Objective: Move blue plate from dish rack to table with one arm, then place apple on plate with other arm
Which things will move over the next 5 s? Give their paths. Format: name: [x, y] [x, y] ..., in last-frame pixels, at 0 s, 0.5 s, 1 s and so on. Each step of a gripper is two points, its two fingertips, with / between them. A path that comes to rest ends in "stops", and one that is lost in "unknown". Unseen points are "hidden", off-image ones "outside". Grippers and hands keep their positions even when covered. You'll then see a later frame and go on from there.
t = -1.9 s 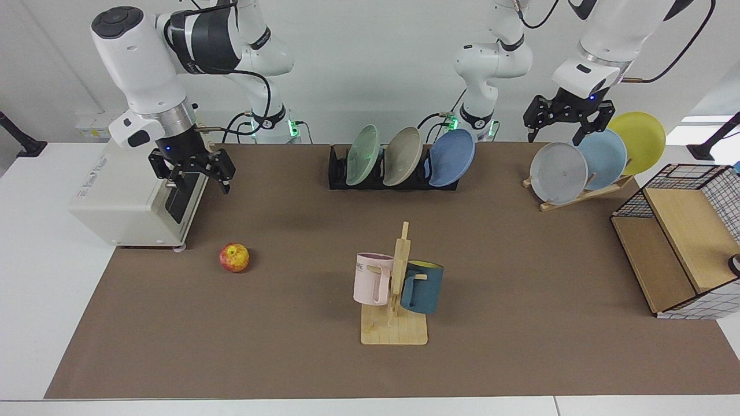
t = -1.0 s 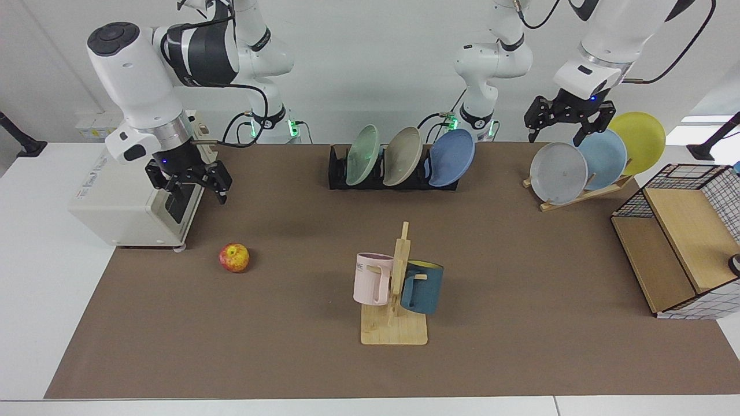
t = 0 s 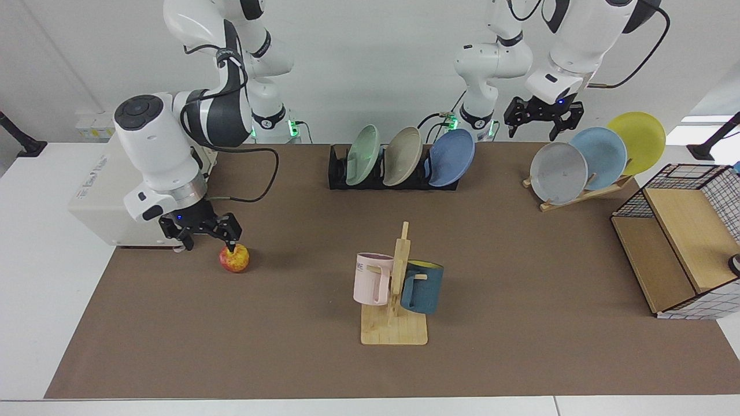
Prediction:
blue plate: [450, 157] [450, 157] [450, 157] [450, 157] [452, 156] [462, 157] [474, 172] [460, 205] [426, 225] [410, 228] [403, 234]
red-yellow apple: [235, 258] [235, 258] [235, 258] [235, 258] [236, 257] [238, 256] [235, 250] [232, 239] [231, 232] stops
robot's left gripper: [513, 136]/[551, 139] [484, 141]/[517, 145] [464, 149]/[493, 152] [466, 149]/[474, 149] [470, 149]/[473, 149] [488, 148]/[491, 148] [513, 155]/[516, 155] [488, 203]/[490, 203] [453, 221]/[455, 221] [438, 225]/[440, 226] [428, 223]/[445, 228]
robot's right gripper: [193, 248]/[232, 249] [206, 269]/[242, 270] [215, 272]/[249, 273] [221, 269]/[253, 270] [224, 264]/[256, 265] [228, 262]/[254, 263] [224, 261]/[251, 261] [222, 243]/[252, 243] [220, 239]/[250, 240] [221, 239]/[251, 239] [228, 239]/[257, 239]

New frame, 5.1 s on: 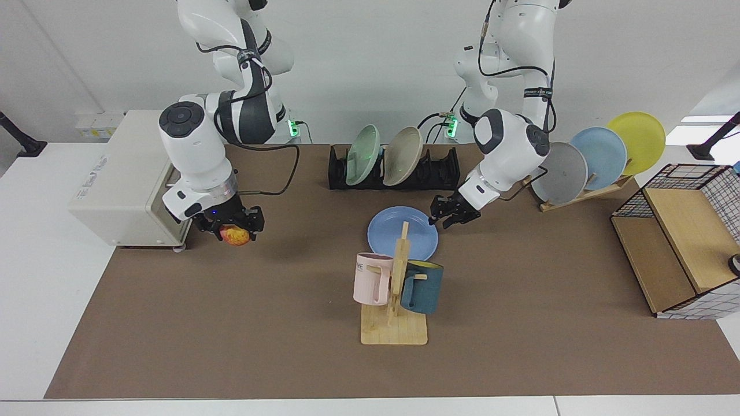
red-yellow apple: [235, 232] [252, 230] [298, 233] [348, 227] [378, 220] [388, 221] [399, 224] stops
robot's left gripper: [428, 223]/[447, 228] [455, 212]/[484, 218] [490, 173]/[520, 177] [501, 160]/[541, 164] [504, 160]/[544, 164] [508, 158]/[548, 162] [509, 156]/[550, 161] [514, 155]/[555, 159] [525, 156]/[565, 158] stops
robot's right gripper: [231, 238]/[260, 239] [262, 238]/[290, 239] [307, 239]/[334, 240] [342, 233]/[368, 237] [367, 225]/[392, 230] [386, 229]/[410, 234] [391, 229]/[417, 235] [379, 221]/[410, 230] [324, 230]/[359, 234] [238, 237]/[277, 236] [180, 228]/[222, 226]

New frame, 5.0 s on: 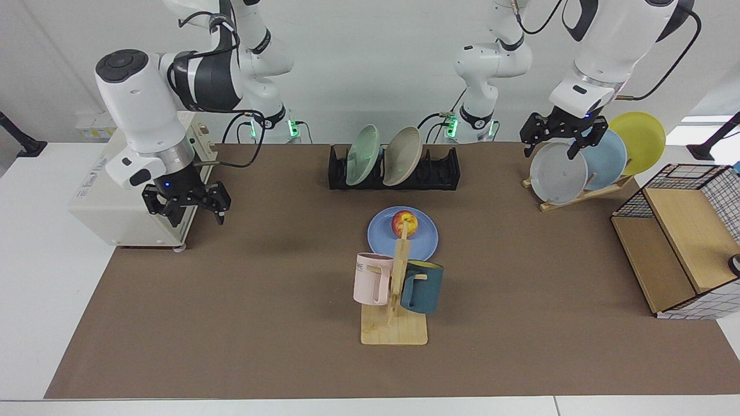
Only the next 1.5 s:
robot's right gripper: [179, 226]/[221, 224] [168, 206]/[211, 203] [165, 203]/[209, 200] [169, 188]/[212, 184]

